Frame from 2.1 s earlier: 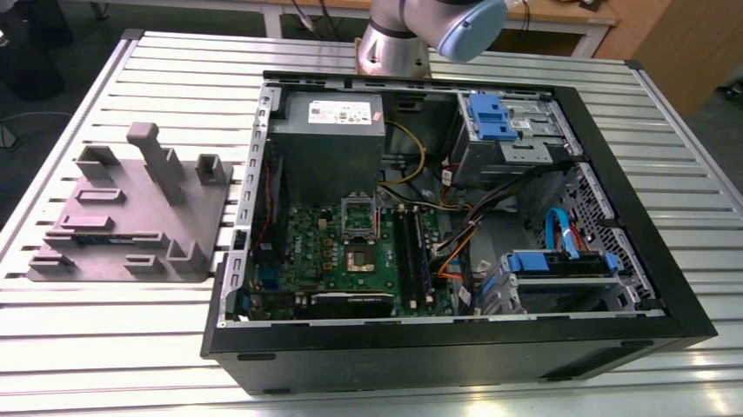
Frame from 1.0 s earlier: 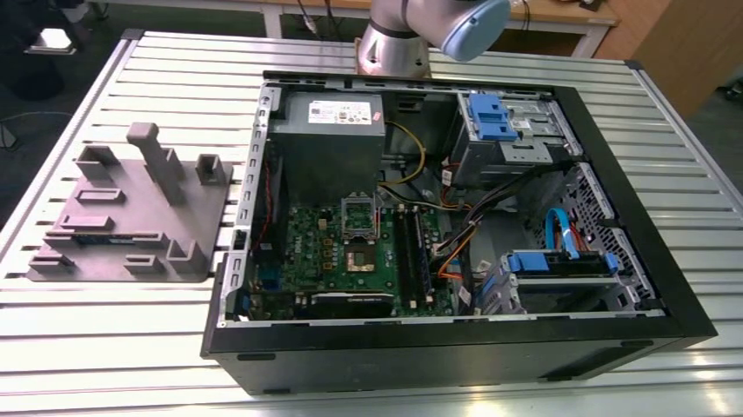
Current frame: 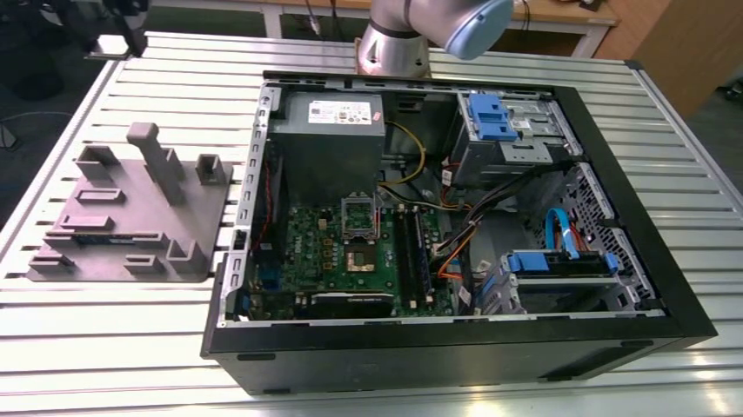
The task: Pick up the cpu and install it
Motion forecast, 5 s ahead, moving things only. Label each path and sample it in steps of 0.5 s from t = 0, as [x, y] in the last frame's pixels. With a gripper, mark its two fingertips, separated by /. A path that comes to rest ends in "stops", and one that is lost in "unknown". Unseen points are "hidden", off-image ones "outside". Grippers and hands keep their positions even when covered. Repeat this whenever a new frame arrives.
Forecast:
square silver CPU chip: [110, 47] [136, 50] [162, 52] [188, 54] [215, 56] [238, 58] [261, 61] [280, 62] [306, 64] [331, 67] [341, 73]
gripper: [141, 56]/[98, 55] [167, 58]/[125, 57] [191, 60]/[149, 59] [216, 62]/[175, 61] [241, 64]/[200, 62] [264, 65]/[223, 64] [285, 67]/[245, 66] [304, 68]/[264, 67] [327, 70]/[288, 68] [351, 71]/[312, 70] [374, 72]/[336, 71]

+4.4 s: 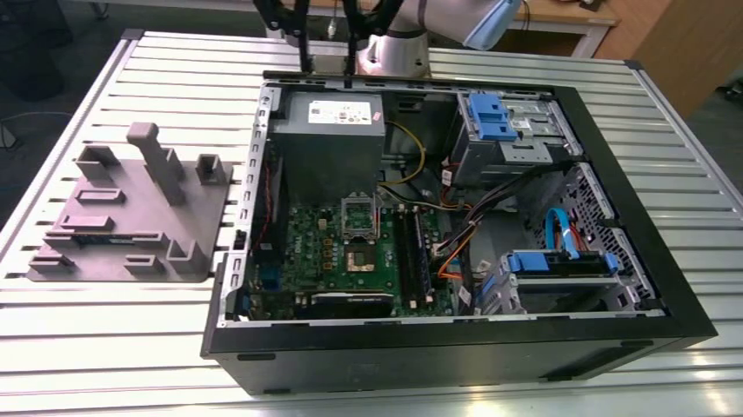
square silver CPU chip: [329, 66] [339, 71] [349, 77] [360, 82] [368, 87] [369, 88] [369, 90] [369, 94] [369, 105] [371, 116] [371, 123]
gripper: [346, 71]/[308, 70] [369, 72]/[331, 71] [381, 73]/[343, 72] [384, 87]/[345, 86] [389, 93]/[351, 92] [389, 93]/[351, 92] [389, 93]/[351, 92] [389, 100]/[351, 99] [390, 111]/[352, 110] [391, 121]/[354, 120] [392, 127]/[355, 126]

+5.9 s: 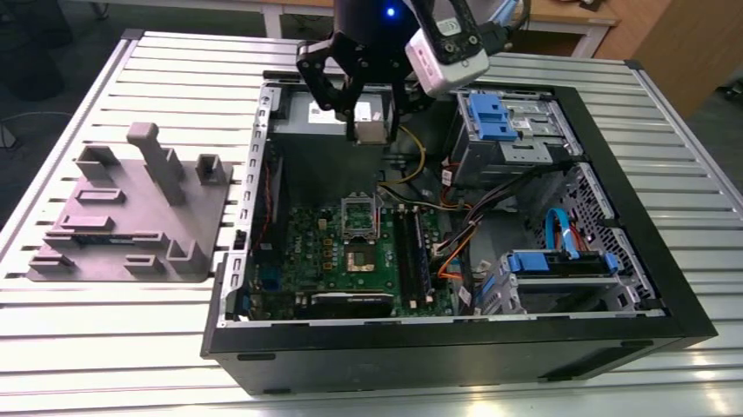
square silver CPU chip: [371, 132] [371, 140] [370, 147] [370, 154] [369, 162] [368, 168] [367, 173] [366, 175] stops
gripper: [390, 137]/[355, 138] [390, 147]/[355, 148] [390, 155]/[355, 156] [389, 161]/[355, 162] [388, 167]/[355, 168] [387, 172]/[354, 173] [386, 177]/[353, 178] [386, 179]/[353, 180] stops

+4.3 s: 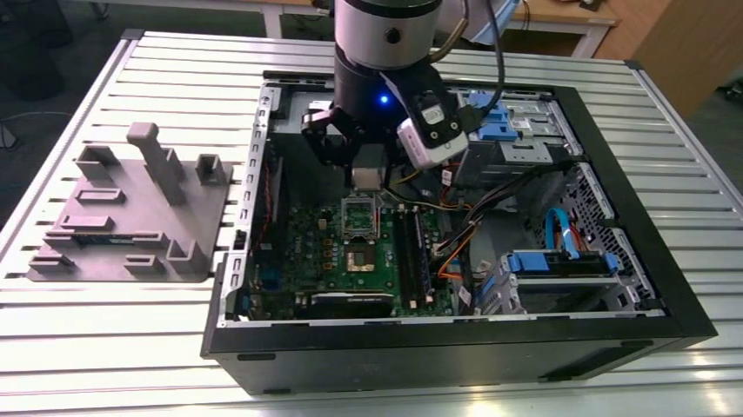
square silver CPU chip: [366, 178] [366, 180] [366, 181] [366, 184] [366, 188] [366, 191] [366, 193] [366, 193] [365, 195] stops
gripper: [385, 182]/[353, 183] [385, 184]/[353, 185] [385, 185]/[353, 186] [384, 187]/[353, 188] [384, 190]/[353, 191] [385, 197]/[353, 198] [384, 198]/[353, 199] [384, 198]/[353, 199] [384, 199]/[353, 200] stops

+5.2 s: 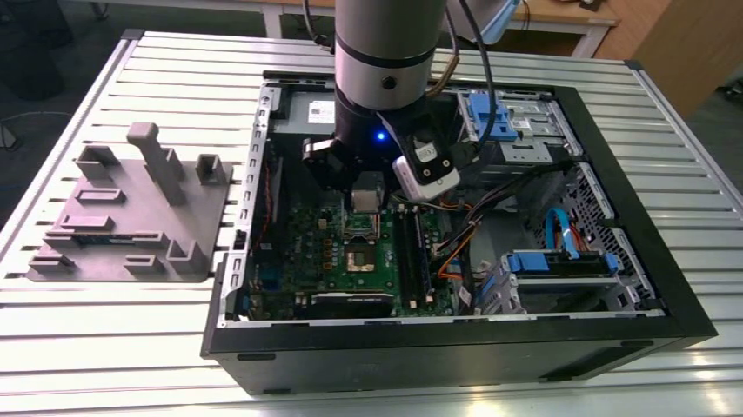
square silver CPU chip: [365, 200] [365, 200] [365, 201] [364, 207] [363, 217] [364, 222] [365, 227] [365, 233] [364, 239] [363, 245] [362, 249]
gripper: [384, 205]/[353, 206] [384, 205]/[353, 206] [384, 205]/[353, 206] [383, 208]/[353, 209] [383, 219]/[353, 220] [383, 226]/[353, 227] [383, 230]/[354, 231] [383, 236]/[354, 237] [383, 241]/[354, 242] [382, 248]/[354, 249] [381, 253]/[353, 254]

